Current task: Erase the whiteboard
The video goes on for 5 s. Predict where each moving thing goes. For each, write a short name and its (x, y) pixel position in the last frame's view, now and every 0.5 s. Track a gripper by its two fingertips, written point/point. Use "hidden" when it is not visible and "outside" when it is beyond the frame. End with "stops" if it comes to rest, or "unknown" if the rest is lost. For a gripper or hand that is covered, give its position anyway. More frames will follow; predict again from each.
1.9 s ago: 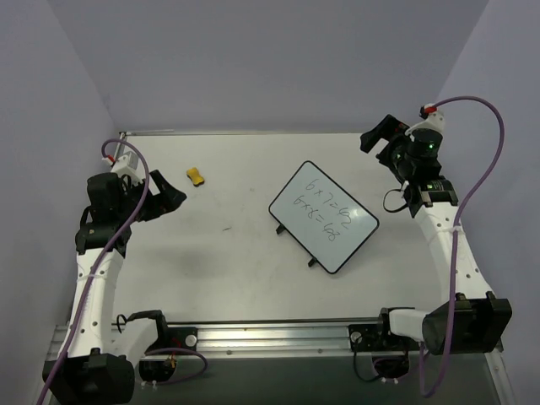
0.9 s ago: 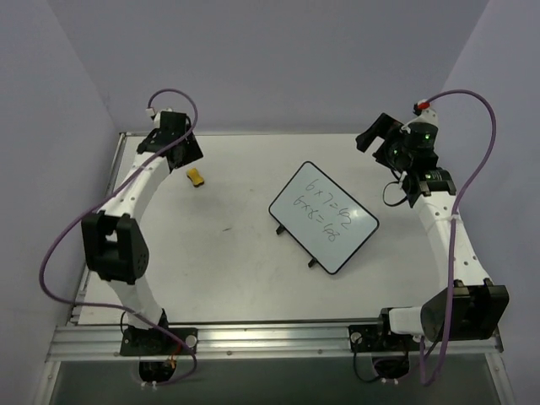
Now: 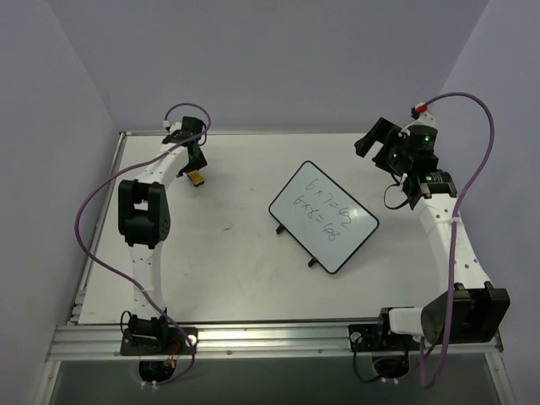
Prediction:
yellow eraser: (195, 176) (195, 176) (195, 176) (195, 176) (195, 176) (195, 176) (195, 176) (195, 176) (195, 177) (196, 178) (207, 172)
robot's left gripper: (181, 175)/(196, 169) (185, 178)/(199, 173) (188, 177)/(200, 172) (189, 177)/(201, 172) (188, 179)/(200, 174) (188, 179)/(200, 174) (188, 179)/(199, 174) (188, 177)/(199, 171) (189, 177)/(199, 172) (191, 177)/(198, 174) (192, 171)/(199, 168)

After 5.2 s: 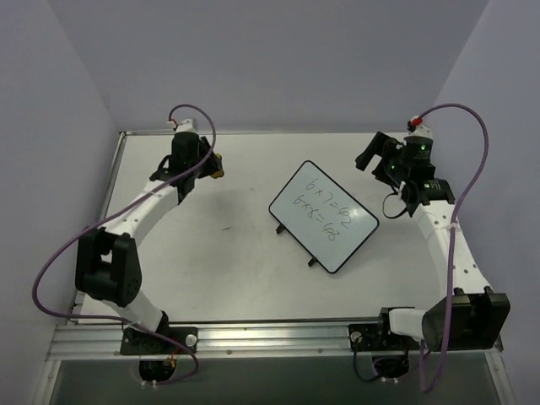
yellow eraser: (216, 166) (282, 185) (304, 206) (309, 213) (312, 213) (314, 211) (318, 206) (323, 201) (327, 205) (333, 206) (339, 207)
robot's left gripper: (212, 164)/(220, 161) (280, 181)/(286, 182) (303, 199)/(309, 203) (307, 208)/(312, 212) (310, 209)/(315, 214) (313, 206)/(318, 210) (317, 198)/(322, 202) (320, 196)/(326, 200) (324, 200)/(329, 204) (330, 200)/(336, 204) (336, 204)/(343, 208)
robot's right gripper: (358, 159)/(386, 172) (370, 169)/(398, 185) (369, 200)/(391, 218) (364, 214)/(382, 229) (362, 221)/(378, 232) (366, 210)/(377, 217) (364, 212)/(372, 219) (360, 223)/(368, 230) (359, 223)/(364, 228) (359, 220)/(360, 221) (359, 219)/(360, 220)

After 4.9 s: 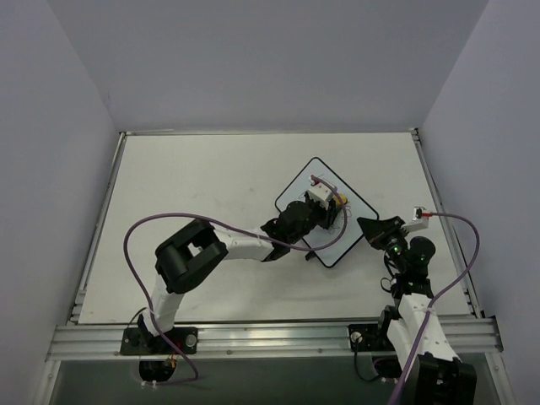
yellow eraser: (338, 205) (342, 223) (341, 210) (332, 192) (316, 179) (309, 174) (312, 175) (318, 177) (321, 178) (324, 177) (320, 180)
robot's left gripper: (335, 201)/(342, 206) (342, 219)/(348, 224) (344, 202)/(351, 207) (328, 188)/(335, 191) (314, 175)/(320, 177) (308, 173)/(314, 174) (311, 173)/(317, 175) (317, 176)/(323, 179) (322, 175)/(328, 178) (320, 174)/(326, 177) (318, 178)/(324, 181)

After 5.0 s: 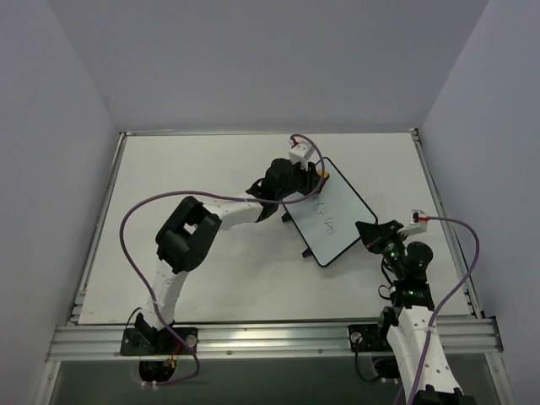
yellow eraser: (321, 180) (315, 190) (308, 193) (308, 196) (320, 205) (334, 222) (342, 237) (335, 229) (320, 215) (313, 214) (313, 217)
robot's left gripper: (318, 177)/(324, 180) (312, 188)/(318, 190) (303, 190)/(309, 192) (303, 193)/(309, 195) (319, 202)/(324, 205) (337, 223)/(342, 227) (341, 235)/(346, 239) (331, 225)/(337, 228) (314, 213)/(320, 214) (310, 213)/(316, 213) (310, 217)/(317, 218)

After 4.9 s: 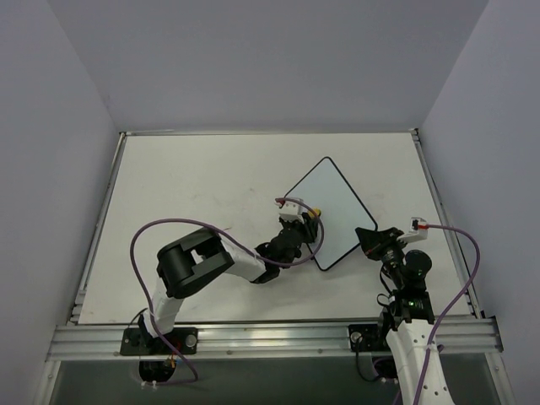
yellow eraser: (314, 219) (309, 201) (307, 199) (313, 210) (326, 237) (332, 267) (323, 269) (305, 240) (299, 229) (303, 231) (306, 231)
robot's left gripper: (310, 218)/(317, 219) (303, 198)/(310, 198) (301, 195)/(308, 195) (308, 207)/(315, 208) (321, 230)/(329, 233) (333, 266)/(339, 270) (323, 264)/(329, 269) (298, 229)/(305, 231) (294, 224)/(301, 226) (297, 229)/(304, 231) (301, 228)/(307, 230)

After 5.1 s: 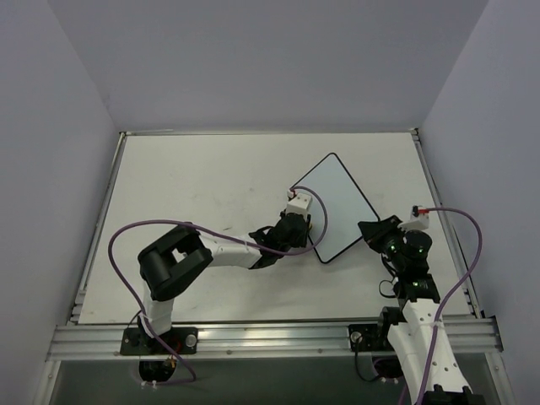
yellow eraser: (307, 231) (311, 230) (315, 229) (313, 229) (305, 224) hidden hidden hidden (226, 213) stops
robot's left gripper: (301, 228)/(308, 230) (306, 225)/(313, 227) (309, 225)/(316, 228) (307, 226)/(314, 229) (281, 218)/(288, 219) (232, 208)/(239, 207) (220, 214)/(231, 211) (216, 210)/(234, 205) (277, 206)/(293, 209) (300, 214)/(312, 218) (293, 208)/(302, 211)
robot's right gripper: (361, 223)/(363, 225) (362, 217)/(364, 219) (360, 209)/(363, 210) (366, 210)/(368, 210) (366, 210)/(368, 211) (366, 211)/(368, 212) (365, 211)/(367, 212) (365, 212)/(367, 212) (365, 213)/(367, 213) (368, 218)/(370, 219) (369, 219)/(370, 220)

